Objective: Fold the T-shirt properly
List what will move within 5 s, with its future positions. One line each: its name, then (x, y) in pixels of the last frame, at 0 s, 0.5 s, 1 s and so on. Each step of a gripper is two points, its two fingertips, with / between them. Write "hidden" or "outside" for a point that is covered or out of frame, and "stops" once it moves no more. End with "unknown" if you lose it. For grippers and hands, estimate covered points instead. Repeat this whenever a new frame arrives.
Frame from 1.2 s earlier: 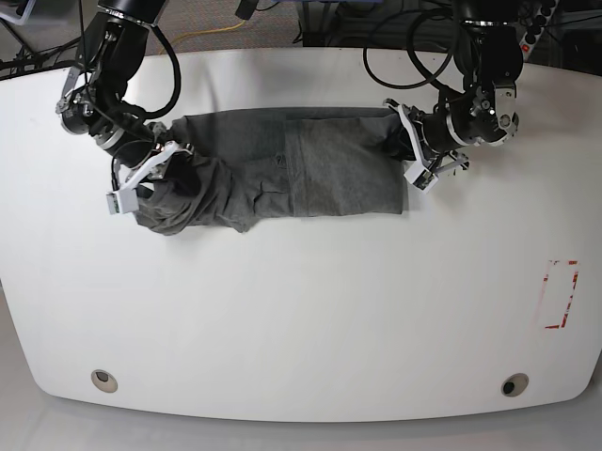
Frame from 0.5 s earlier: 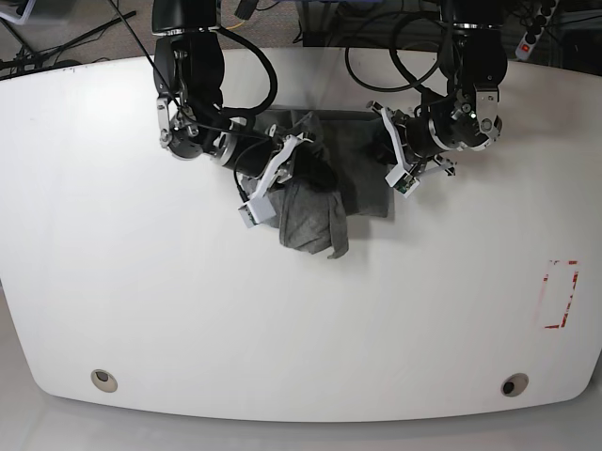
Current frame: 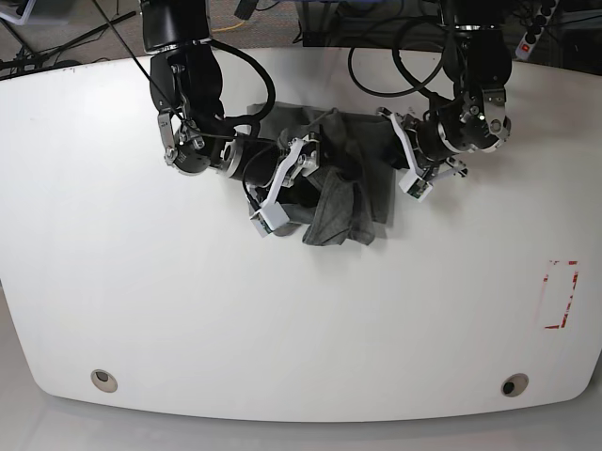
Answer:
grey T-shirt: (323, 170) (328, 169) (332, 169) (339, 168) (339, 168) (339, 168) (335, 169) (328, 171) (368, 180) (388, 184) (385, 186)
robot's left gripper: (392, 172)/(387, 169) (476, 190)/(470, 187) (528, 170)/(522, 169) (522, 177)/(516, 175) (421, 176)/(416, 171) (391, 163)/(387, 157) (391, 160)/(388, 154) (388, 204)/(384, 199) (403, 260)/(400, 255) (412, 247)/(402, 236) (393, 204)/(368, 186)
robot's right gripper: (355, 181)/(322, 200) (347, 152)/(315, 171) (385, 144)/(352, 171) (400, 120)/(371, 158) (314, 183)/(290, 199) (285, 225)/(271, 232) (261, 217)/(246, 224) (258, 185)/(243, 193) (305, 145)/(291, 157) (337, 141)/(324, 154) (289, 165)/(274, 176)

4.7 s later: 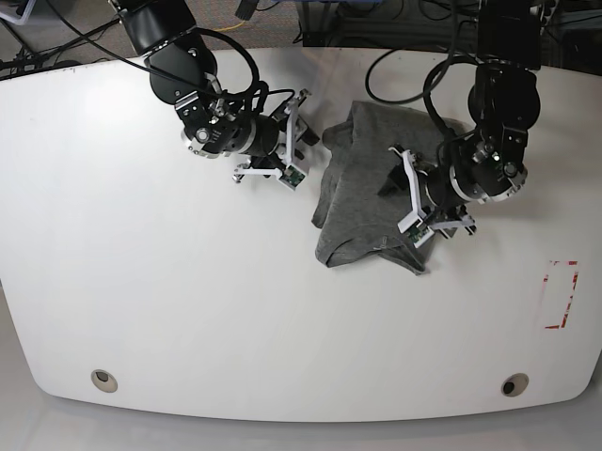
grey T-shirt: (388, 185) (384, 187) (486, 186) (569, 183) (577, 173) stops
robot's left gripper: (405, 227)/(382, 204) (390, 199)/(365, 184) (513, 215)/(488, 206) (587, 189)/(565, 180) (585, 219)/(562, 206) (498, 194)/(470, 185) (468, 91)/(440, 85) (464, 2)/outside outside outside (436, 9)/(416, 8)
robot's right gripper: (315, 144)/(302, 158) (281, 176)/(266, 187) (267, 179)/(252, 189) (274, 177)/(259, 189) (262, 173)/(247, 185) (227, 166)/(209, 174) (185, 104)/(168, 109) (189, 11)/(173, 15) outside outside (223, 15)/(209, 16)

